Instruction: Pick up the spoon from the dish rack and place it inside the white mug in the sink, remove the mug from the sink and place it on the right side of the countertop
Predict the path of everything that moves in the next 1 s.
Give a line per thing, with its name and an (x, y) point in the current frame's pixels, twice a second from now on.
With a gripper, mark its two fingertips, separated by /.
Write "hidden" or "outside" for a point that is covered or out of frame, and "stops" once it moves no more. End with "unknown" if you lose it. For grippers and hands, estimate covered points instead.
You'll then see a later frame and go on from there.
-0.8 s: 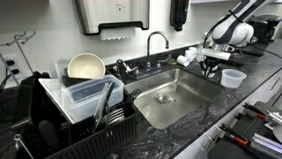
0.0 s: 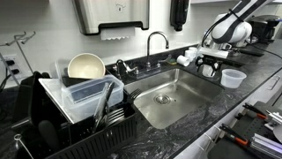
gripper: (211, 75)/(198, 72) (208, 77)/(193, 74) (205, 79)/(190, 78)

